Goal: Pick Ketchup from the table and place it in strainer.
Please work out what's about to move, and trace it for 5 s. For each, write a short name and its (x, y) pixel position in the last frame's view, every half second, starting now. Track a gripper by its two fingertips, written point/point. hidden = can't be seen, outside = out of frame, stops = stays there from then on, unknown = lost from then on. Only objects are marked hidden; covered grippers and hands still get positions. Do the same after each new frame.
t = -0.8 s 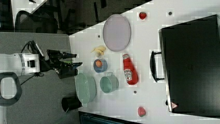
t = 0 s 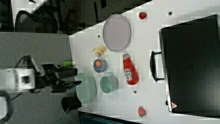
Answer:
red ketchup bottle: (130, 71) (130, 71) (130, 71) (130, 69) (129, 68) (122, 67) (102, 70) (82, 72) (71, 75) (78, 82) (86, 88)
robot gripper: (73, 70)/(81, 82) (92, 70)/(98, 77) (112, 70)/(115, 72) (121, 70)/(124, 71) (127, 70)/(129, 71) (124, 72)/(126, 73) (104, 75)/(106, 76) (85, 78)/(87, 79) (73, 81)/(75, 82) (76, 86)/(78, 87) (79, 91)/(81, 92)

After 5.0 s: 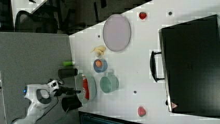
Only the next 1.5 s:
robot gripper: (79, 91)/(81, 92) (80, 84)/(83, 90) (81, 77)/(85, 89) (81, 70)/(88, 87)

